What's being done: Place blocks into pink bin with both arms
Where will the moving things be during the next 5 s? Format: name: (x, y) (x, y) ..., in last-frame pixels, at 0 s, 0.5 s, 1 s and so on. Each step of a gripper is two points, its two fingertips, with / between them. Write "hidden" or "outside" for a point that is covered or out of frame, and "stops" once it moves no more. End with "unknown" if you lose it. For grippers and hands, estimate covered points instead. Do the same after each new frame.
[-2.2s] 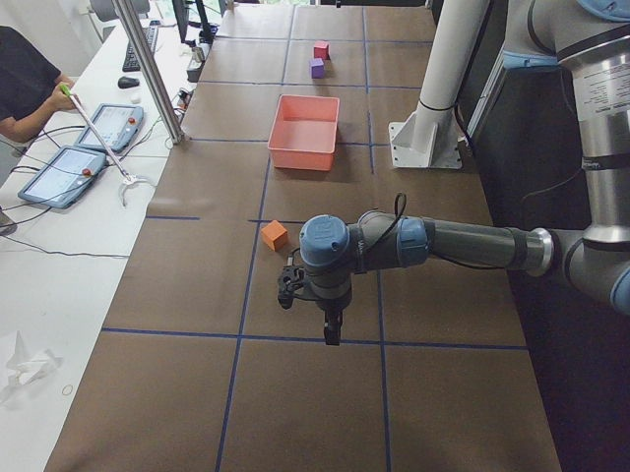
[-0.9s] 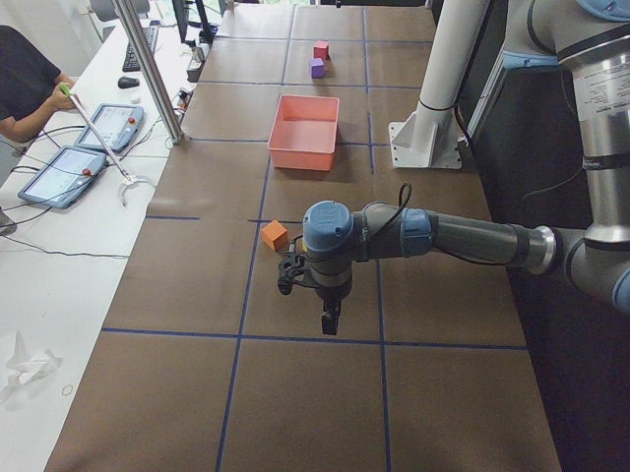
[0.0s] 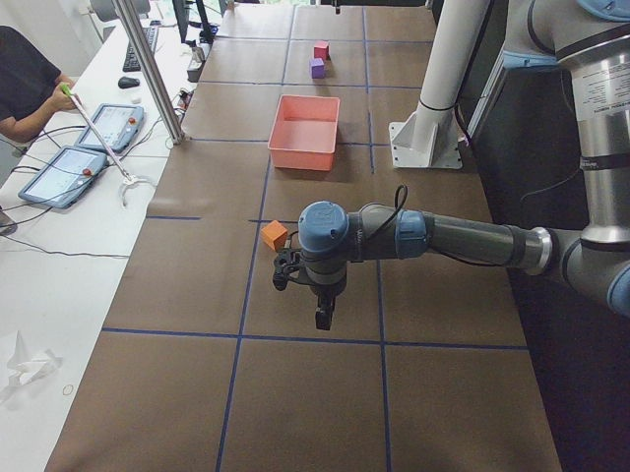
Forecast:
red block: (321, 50) (321, 50) (321, 50) (321, 50) (321, 50) (321, 50) (321, 50) (322, 49) (322, 50) (321, 72) (320, 94)
robot's left gripper: (327, 323)/(333, 288) (325, 322)/(331, 287) (324, 319)/(331, 284) (324, 317)/(331, 282) (325, 318)/(332, 282) (325, 318)/(332, 283) (325, 318)/(332, 282) (325, 317)/(332, 282) (319, 295)/(325, 261) (310, 267)/(315, 235) (294, 249)/(307, 225)
robot's right gripper: (339, 17)/(335, 9) (334, 36)/(325, 28) (333, 40)/(320, 34) (330, 42)/(314, 37) (329, 43)/(313, 39) (330, 45)/(314, 42) (331, 50)/(316, 47) (330, 54)/(320, 51) (329, 51)/(320, 48) (322, 61)/(317, 58) (323, 91)/(322, 86)

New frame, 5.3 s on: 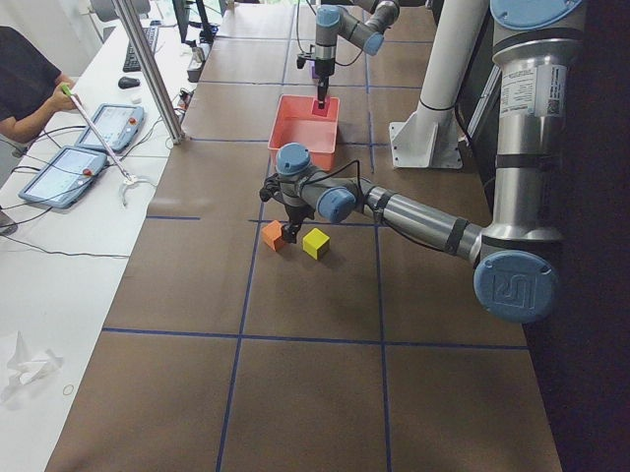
red block: (320, 108) (322, 127) stops
yellow block: (315, 243) (315, 243) (315, 243) (315, 243) (315, 243) (311, 206) (306, 163) (303, 127) (311, 134) (316, 138) (317, 139)
robot's left gripper: (293, 242)/(309, 220) (299, 242)/(316, 223) (306, 249)/(324, 231) (310, 252)/(327, 235) (312, 250)/(323, 238) (309, 204)/(316, 193) (303, 147)/(307, 135) (304, 131)/(307, 119) (311, 137)/(314, 126) (320, 144)/(323, 134) (319, 144)/(325, 127)
robot's right gripper: (322, 109)/(324, 103) (321, 123)/(325, 114) (320, 122)/(325, 111) (319, 117)/(324, 107) (315, 85)/(320, 77) (318, 60)/(320, 51) (322, 58)/(320, 47) (321, 63)/(317, 53) (320, 71)/(316, 61) (322, 77)/(317, 67) (320, 77)/(316, 71)

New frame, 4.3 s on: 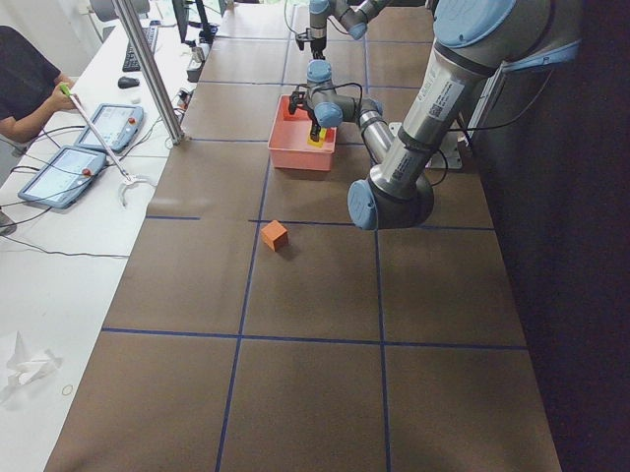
purple block: hidden hidden hidden (306, 67) hidden hidden (301, 123) (301, 123) (301, 123) (301, 123) hidden
robot's left gripper: (317, 142)/(320, 131) (321, 146)/(324, 134) (315, 130)/(322, 112) (302, 132)/(309, 112) (286, 164)/(299, 145) (273, 187)/(291, 170) (263, 211)/(283, 195) (260, 232)/(280, 216) (262, 238)/(280, 222) (269, 241)/(287, 224) (273, 233)/(286, 221)
robot's right gripper: (322, 76)/(317, 66) (321, 79)/(317, 71) (317, 70)/(314, 64) (308, 73)/(308, 68) (305, 107)/(308, 101) (303, 123)/(306, 116) (302, 126)/(307, 115) (306, 104)/(310, 95) (307, 94)/(312, 85) (305, 84)/(310, 77) (308, 75)/(313, 69)

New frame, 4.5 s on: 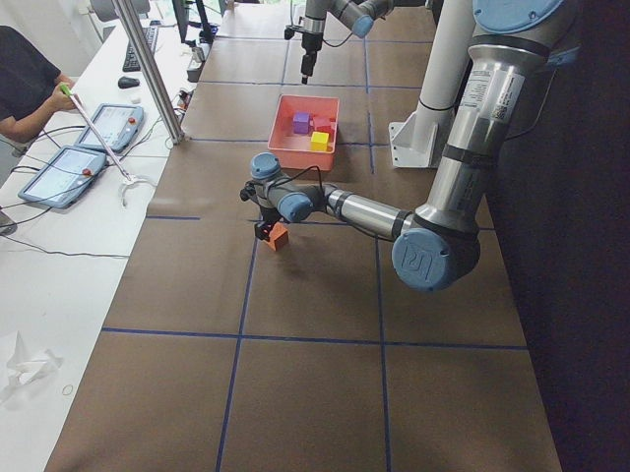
orange block: (275, 235) hidden hidden hidden hidden hidden (293, 141) stops
robot's left gripper: (269, 241)/(287, 224) (273, 235)/(286, 223) (275, 176)/(283, 163) (290, 134)/(294, 122) (295, 140)/(299, 128) (294, 145)/(298, 135) (294, 146)/(300, 129) (297, 135)/(304, 116) (301, 141)/(309, 120) (290, 191)/(303, 169) (272, 262)/(292, 237)
robot's right gripper: (305, 85)/(310, 78) (307, 76)/(312, 70) (314, 61)/(318, 55) (319, 54)/(321, 46) (320, 54)/(321, 46) (320, 54)/(321, 46) (320, 54)/(321, 46) (320, 51)/(322, 43) (323, 33)/(323, 25) (330, 15)/(328, 8) (336, 8)/(334, 0)

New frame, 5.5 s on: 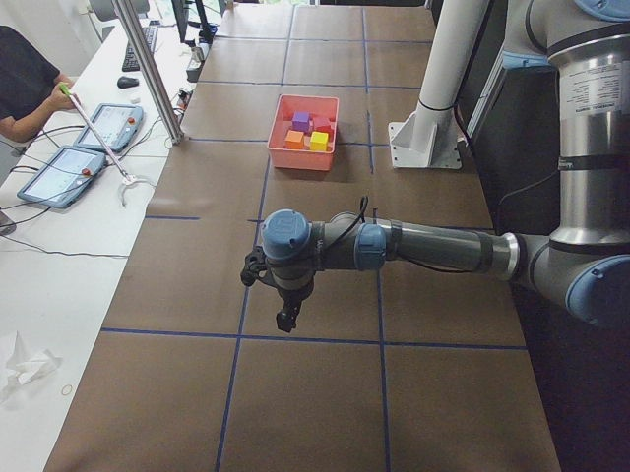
robot's left gripper: (291, 323)/(306, 290) (306, 343)/(317, 307) (311, 336)/(320, 300) (313, 333)/(320, 298) (320, 334)/(325, 298) (330, 342)/(334, 305) stops

